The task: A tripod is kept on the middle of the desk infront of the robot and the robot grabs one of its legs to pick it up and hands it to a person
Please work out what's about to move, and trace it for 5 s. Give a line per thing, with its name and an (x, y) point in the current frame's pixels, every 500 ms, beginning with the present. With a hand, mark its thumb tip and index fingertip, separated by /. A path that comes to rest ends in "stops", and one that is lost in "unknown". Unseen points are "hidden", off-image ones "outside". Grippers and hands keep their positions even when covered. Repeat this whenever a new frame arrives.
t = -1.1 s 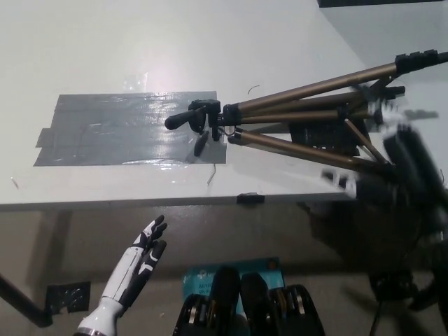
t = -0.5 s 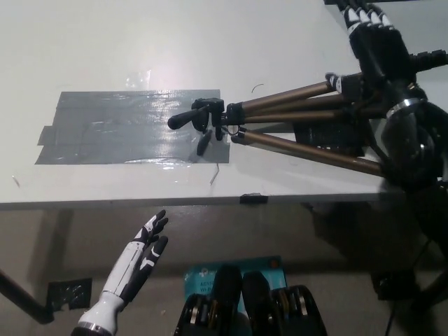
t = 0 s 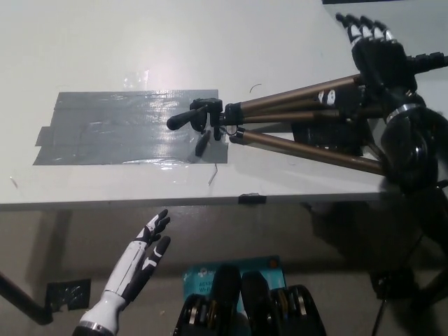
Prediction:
bronze and black tripod: (318, 118) (318, 118) (318, 118) (319, 118) (321, 118) (323, 118) (280, 100) (256, 89) (255, 97) (236, 69) (218, 41)
right robot hand: (313, 97)/(337, 15) (310, 70)/(344, 0) (310, 97)/(328, 20) (313, 120)/(315, 54) (320, 112)/(323, 77) (326, 111)/(323, 84) (288, 85)/(279, 62) (264, 77)/(253, 50) (265, 83)/(256, 59) (246, 74)/(234, 29) (230, 84)/(215, 3)
human hand: outside outside outside outside outside outside outside outside (206, 90)/(215, 118) (188, 47)/(194, 78) (175, 8)/(176, 44)

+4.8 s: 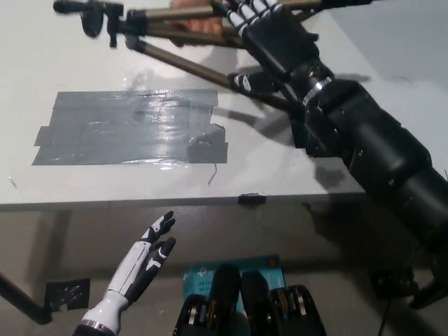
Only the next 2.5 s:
left robot hand: (173, 238)/(172, 211) (173, 240)/(172, 214) (173, 240)/(171, 214) (172, 241)/(170, 216) (168, 251)/(167, 227) (166, 249)/(165, 223)
right robot hand: (229, 78)/(212, 3) (232, 94)/(219, 5) (281, 131)/(278, 28) (312, 262)/(319, 147) (294, 279)/(320, 207) (299, 284)/(327, 211)

